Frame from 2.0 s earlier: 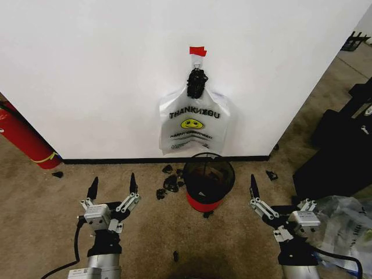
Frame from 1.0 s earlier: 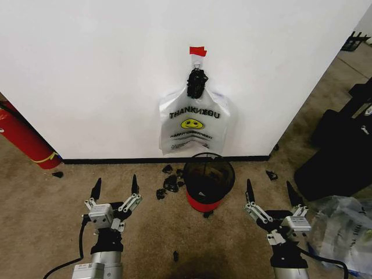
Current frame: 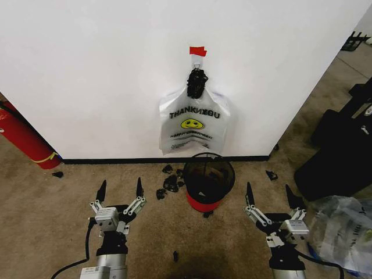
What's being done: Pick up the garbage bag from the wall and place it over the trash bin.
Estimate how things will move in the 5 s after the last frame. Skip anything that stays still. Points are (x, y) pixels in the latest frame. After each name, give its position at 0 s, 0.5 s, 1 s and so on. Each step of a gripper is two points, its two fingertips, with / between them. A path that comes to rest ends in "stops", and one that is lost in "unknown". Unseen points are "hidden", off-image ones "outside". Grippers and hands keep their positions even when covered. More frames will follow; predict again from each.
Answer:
robot's left gripper: (106, 181)/(138, 178) (108, 182)/(140, 180) (112, 183)/(143, 181) (99, 181)/(132, 178) (86, 181)/(121, 176) (78, 183)/(113, 177) (68, 185)/(105, 178) (66, 186)/(103, 178) (62, 187)/(99, 179) (67, 186)/(104, 178) (74, 185)/(110, 177)
robot's right gripper: (284, 186)/(251, 185) (275, 183)/(245, 182) (253, 159)/(229, 162) (235, 137)/(214, 142) (215, 115)/(197, 118) (205, 99)/(187, 101) (199, 94)/(185, 95) (197, 93)/(193, 93) (199, 94)/(199, 94) (207, 116)/(207, 116) (214, 133)/(214, 133)

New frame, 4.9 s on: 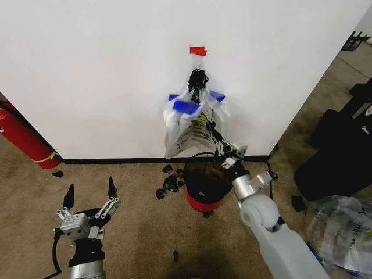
translucent plastic bag with blue tape: (194, 123) (203, 126) (209, 131) (213, 141) (213, 145) (210, 143) (208, 142) (205, 139) (205, 138) (206, 138) (208, 139)
robot's left gripper: (73, 185)/(109, 178) (78, 183)/(113, 177) (81, 182)/(115, 176) (84, 181)/(116, 176) (85, 182)/(118, 177) (86, 184)/(118, 178) (104, 164)/(135, 163) (137, 146)/(164, 155) (182, 125)/(210, 137) (217, 119)/(239, 135) (209, 126)/(229, 139)
robot's right gripper: (212, 130)/(212, 130) (219, 150)/(219, 150) (224, 171)/(224, 171) (229, 192)/(229, 192) (234, 206)/(234, 206) (250, 207)/(250, 207) (241, 177)/(241, 177) (226, 171)/(226, 171) (222, 172)/(222, 172) (233, 174)/(233, 174) (236, 174)/(236, 174)

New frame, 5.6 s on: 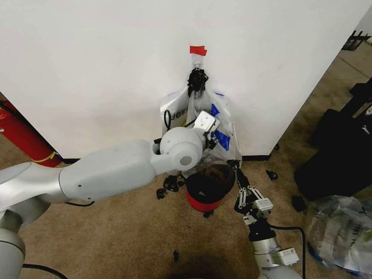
translucent plastic bag with blue tape: (210, 139) (206, 136) (202, 133) (201, 133) (202, 133) (202, 132) stops
robot's left gripper: (209, 133)/(217, 138) (205, 130)/(205, 130) (209, 127)/(209, 127) (205, 133)/(205, 133) (210, 130)/(210, 130) (209, 130)/(209, 130) (210, 129)/(210, 129) (208, 130)/(208, 130) (208, 132)/(209, 132) stops
robot's right gripper: (238, 172)/(238, 172) (239, 172)/(239, 172) (244, 172)/(236, 174) (268, 158)/(245, 165) (262, 131)/(239, 144) (236, 128)/(218, 145) (223, 124)/(207, 142) (226, 124)/(209, 140) (228, 124)/(212, 140) (210, 127)/(200, 139) (205, 130)/(203, 132)

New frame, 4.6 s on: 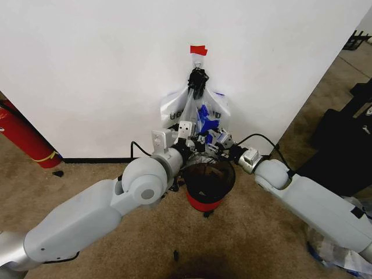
translucent plastic bag with blue tape: (199, 131) (199, 132) (201, 134) (203, 136) (204, 153) (208, 164) (222, 149) (226, 151) (214, 158) (212, 166) (212, 173)
robot's left gripper: (207, 132)/(207, 132) (205, 133)/(205, 133) (192, 132)/(192, 132) (182, 146)/(182, 146) (178, 162)/(178, 162) (180, 155)/(180, 155) (196, 138)/(197, 138) (200, 149)/(200, 149) (187, 160)/(187, 160) (187, 177)/(188, 177) (189, 194)/(190, 194)
robot's right gripper: (208, 127)/(199, 138) (206, 130)/(205, 131) (222, 127)/(222, 127) (235, 148)/(234, 148) (240, 158)/(240, 158) (247, 147)/(247, 147) (272, 127)/(272, 127) (263, 139)/(263, 139) (247, 151)/(247, 151) (250, 167)/(250, 167) (244, 178)/(244, 178)

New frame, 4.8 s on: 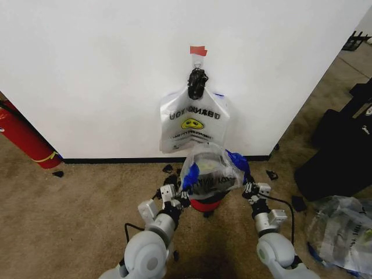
translucent plastic bag with blue tape: (213, 170) (212, 178) (211, 178) (211, 179) (212, 183) (211, 182) (212, 183) (212, 183) (212, 183) (213, 183) (215, 183)
robot's left gripper: (189, 185)/(189, 185) (190, 201)/(190, 201) (188, 202)/(188, 202) (188, 202)/(188, 202) (188, 205)/(190, 204) (179, 210)/(194, 208) (166, 185)/(188, 183) (160, 170)/(182, 173) (177, 152)/(196, 158) (189, 158)/(204, 164) (193, 160)/(199, 161)
robot's right gripper: (248, 172)/(248, 172) (243, 182)/(243, 182) (240, 174)/(240, 174) (239, 173)/(239, 173) (241, 172)/(240, 172) (251, 178)/(239, 180) (284, 177)/(259, 178) (309, 195)/(278, 193) (323, 207)/(287, 202) (328, 210)/(292, 205) (325, 212)/(289, 207)

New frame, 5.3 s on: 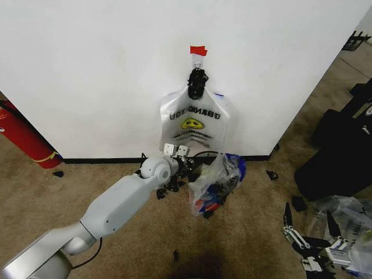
translucent plastic bag with blue tape: (216, 183) (208, 181) (204, 186) (201, 190) (198, 193) (196, 195) stops
black mesh trash bin with red base: (210, 181) (201, 178) (196, 184) (191, 190) (188, 192) stops
robot's left gripper: (194, 160)/(195, 160) (183, 162)/(184, 162) (168, 169)/(168, 168) (166, 180)/(167, 180) (164, 189)/(165, 189) (158, 191)/(167, 186) (145, 181)/(169, 178) (161, 170)/(186, 178) (182, 168)/(204, 181) (183, 177)/(199, 185) (185, 183)/(189, 184)
robot's right gripper: (325, 212)/(290, 206) (324, 210)/(290, 204) (315, 207)/(283, 201) (311, 208)/(279, 203) (308, 205)/(276, 200) (307, 204)/(275, 199) (303, 204)/(273, 199) (304, 205)/(274, 198) (304, 205)/(275, 197) (301, 200)/(273, 194) (288, 197)/(261, 193)

